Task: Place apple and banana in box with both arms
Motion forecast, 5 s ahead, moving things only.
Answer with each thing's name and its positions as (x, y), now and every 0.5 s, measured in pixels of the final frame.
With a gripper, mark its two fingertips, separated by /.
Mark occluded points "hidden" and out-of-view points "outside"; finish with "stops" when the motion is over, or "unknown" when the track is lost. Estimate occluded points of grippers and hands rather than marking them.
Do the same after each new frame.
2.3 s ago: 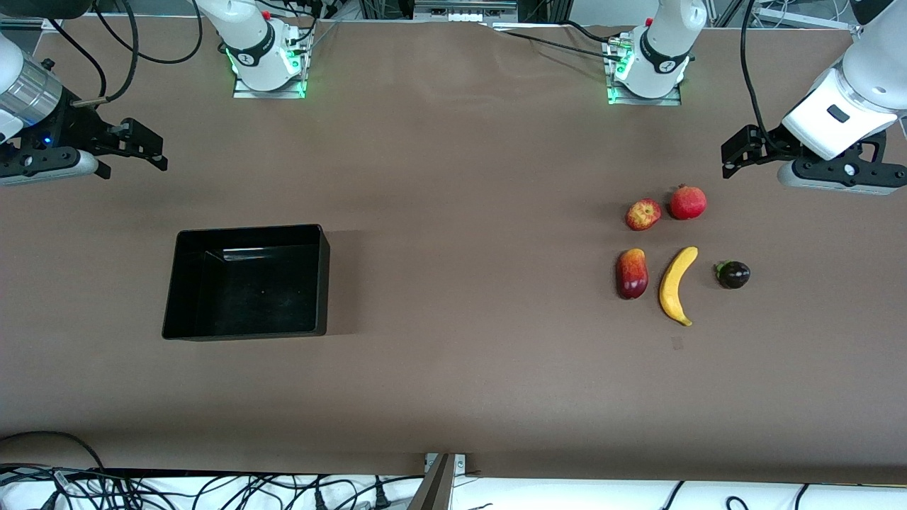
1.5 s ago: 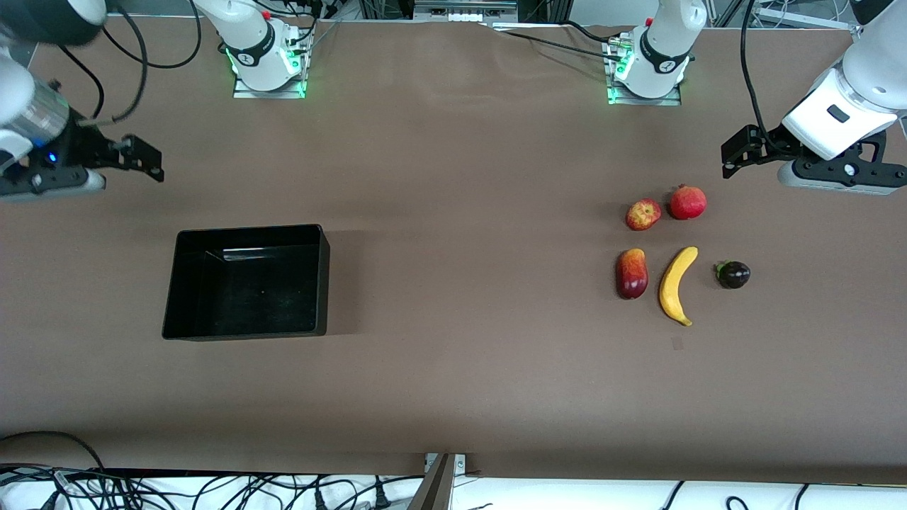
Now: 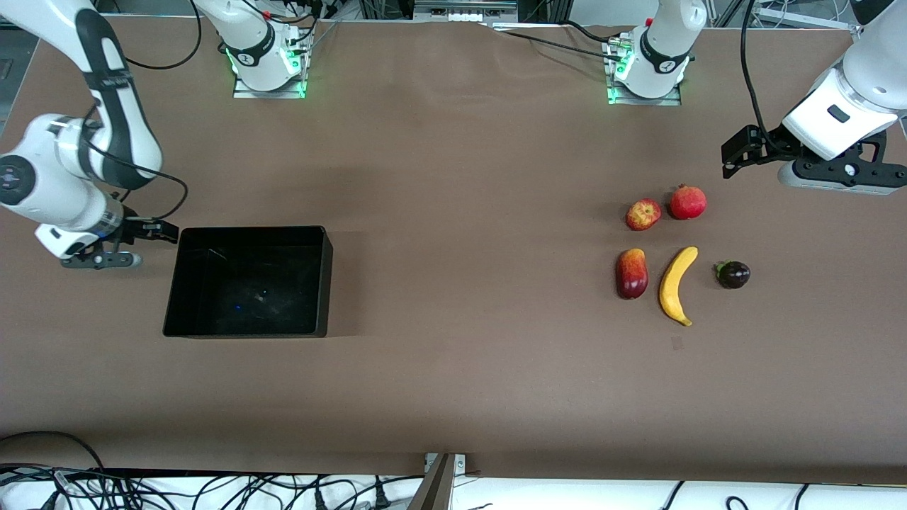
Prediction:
black box: (248, 282) (248, 282) (249, 282) (276, 285) (380, 285) (493, 272) (535, 267) stops
robot's left gripper: (727, 174)/(785, 179) (727, 174)/(785, 179) (727, 174)/(785, 179) (727, 174)/(785, 179) (726, 174)/(784, 179) (726, 174)/(784, 179) (724, 174)/(782, 179) (692, 192)/(741, 197) (650, 205)/(691, 213) (631, 204)/(668, 212) (624, 209)/(659, 217)
robot's right gripper: (131, 239)/(171, 239) (145, 246)/(183, 247) (175, 254)/(196, 254) (196, 258)/(198, 258) (298, 266)/(300, 265) (435, 238)/(437, 238) (460, 238)/(462, 238) (442, 251)/(464, 251) (282, 236)/(334, 236) (196, 172)/(248, 170) (138, 157)/(193, 152)

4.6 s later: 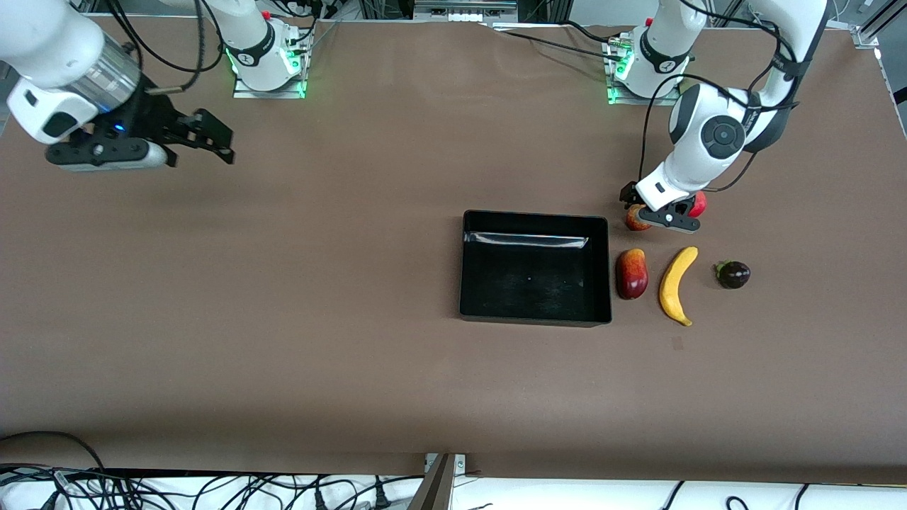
red-yellow apple: (641, 215) (640, 217) (643, 220) hidden hidden hidden hidden hidden (564, 248) stops
yellow banana: (676, 285) (676, 285) (676, 285) (676, 285) (676, 285) (676, 285) (676, 285) (676, 285) (676, 285) (677, 287) (632, 283)
robot's left gripper: (627, 206)/(663, 214) (623, 209)/(657, 217) (631, 213)/(657, 219) (594, 215)/(626, 220) (552, 241)/(580, 244) (552, 244)/(590, 249) (629, 262)/(673, 270) (664, 277)/(700, 293) (666, 273)/(682, 281) (680, 278)/(693, 283) (599, 256)/(613, 262)
robot's right gripper: (177, 162)/(230, 160) (126, 159)/(181, 154) (113, 163)/(168, 160) (119, 175)/(174, 172) (118, 188)/(173, 185) (123, 188)/(178, 184) stops

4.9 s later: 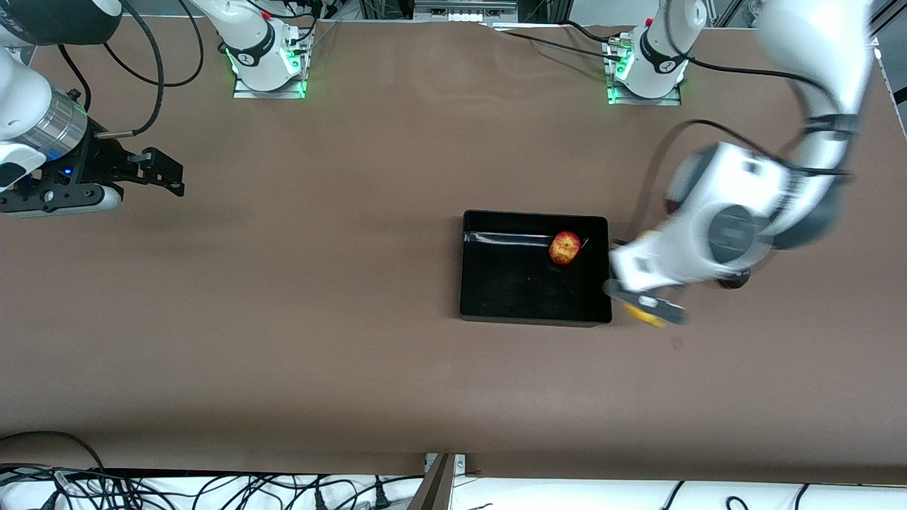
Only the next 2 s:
yellow banana: (641, 285) (565, 274) (514, 265) stops
robot's left gripper: (619, 262)/(633, 268) (512, 245)/(525, 251) (502, 250)/(524, 259) (566, 260)/(611, 269) (688, 217)/(743, 226)

